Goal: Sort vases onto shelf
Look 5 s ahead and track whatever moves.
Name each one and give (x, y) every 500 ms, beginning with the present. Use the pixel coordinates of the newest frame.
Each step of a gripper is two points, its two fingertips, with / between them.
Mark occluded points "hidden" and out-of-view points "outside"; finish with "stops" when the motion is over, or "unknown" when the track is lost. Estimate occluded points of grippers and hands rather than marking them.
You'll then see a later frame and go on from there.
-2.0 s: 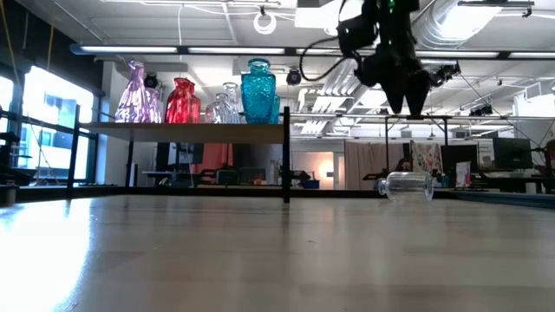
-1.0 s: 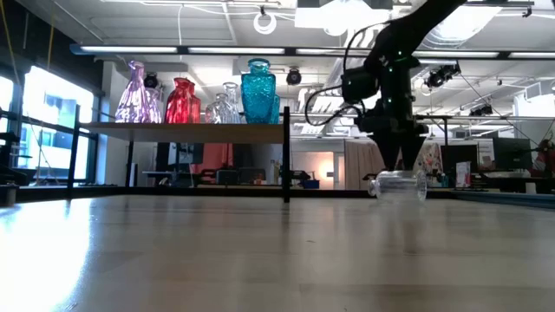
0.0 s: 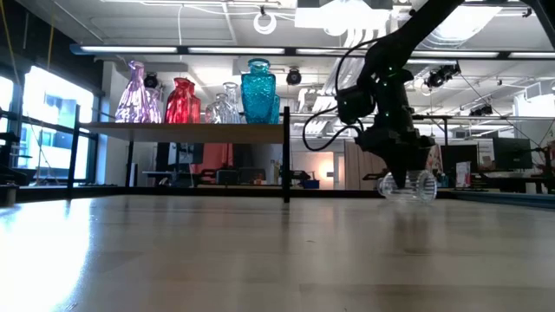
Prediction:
clear ribbed glass vase: (408, 186) (395, 153) (359, 83) (339, 36) hidden hidden hidden hidden hidden hidden hidden
robot's right gripper: (402, 188)/(415, 188) (394, 159)/(406, 160) (353, 83)/(368, 90) outside/(328, 16) outside outside outside outside outside outside outside

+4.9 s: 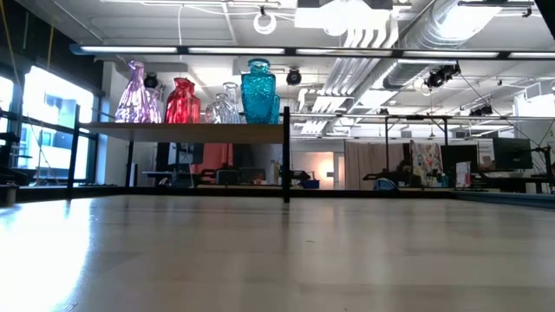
clear ribbed glass vase: hidden hidden hidden hidden hidden (186, 10) (192, 32) (199, 60) (206, 81) (214, 93) (220, 102)
robot's left gripper: outside outside outside outside outside outside (198, 21)/(207, 14) (206, 47)/(215, 40) (213, 68)/(222, 63) (221, 81)/(231, 78) (227, 86)/(237, 82)

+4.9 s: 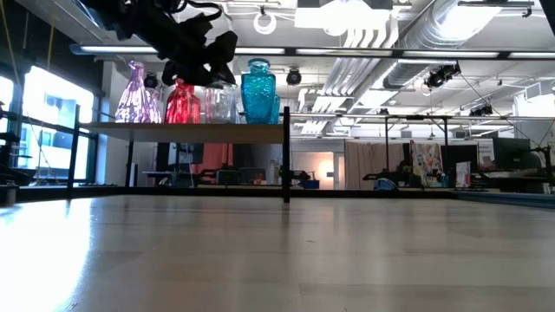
robot's left gripper: (225, 85)/(235, 82) (225, 84)/(235, 81) (222, 86)/(232, 84) (222, 88)/(234, 84) (220, 89)/(236, 84) (222, 81)/(237, 76) (220, 44)/(233, 35) outside outside outside outside
robot's right gripper: outside outside outside outside outside outside outside outside outside outside outside/(347, 3)

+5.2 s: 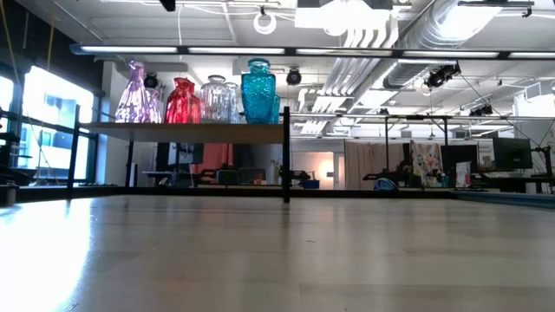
robot's right gripper: outside outside outside outside outside (511, 2)/(543, 33) outside outside outside outside outside

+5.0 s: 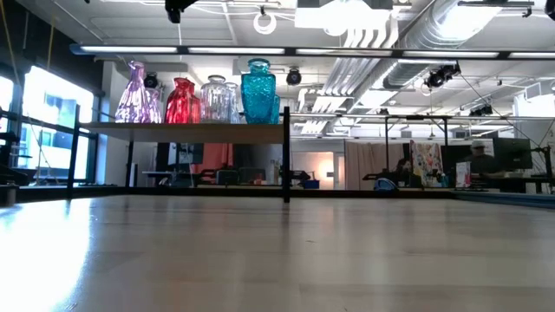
round red glass vase: hidden hidden hidden hidden hidden (485, 80) (411, 61) (361, 31) (329, 11) (305, 3) (310, 2)
robot's right gripper: outside outside outside outside outside (498, 43)/(498, 43) (433, 38)/(433, 38) outside outside outside outside

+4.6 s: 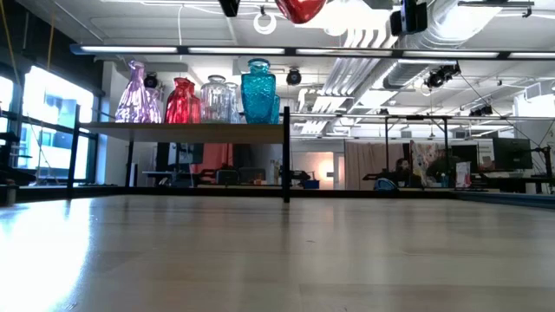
round red glass vase: (300, 2) (312, 2) (325, 2) (330, 4) (321, 8) (300, 12) (273, 5) (272, 7) (272, 9) (272, 10) (264, 13)

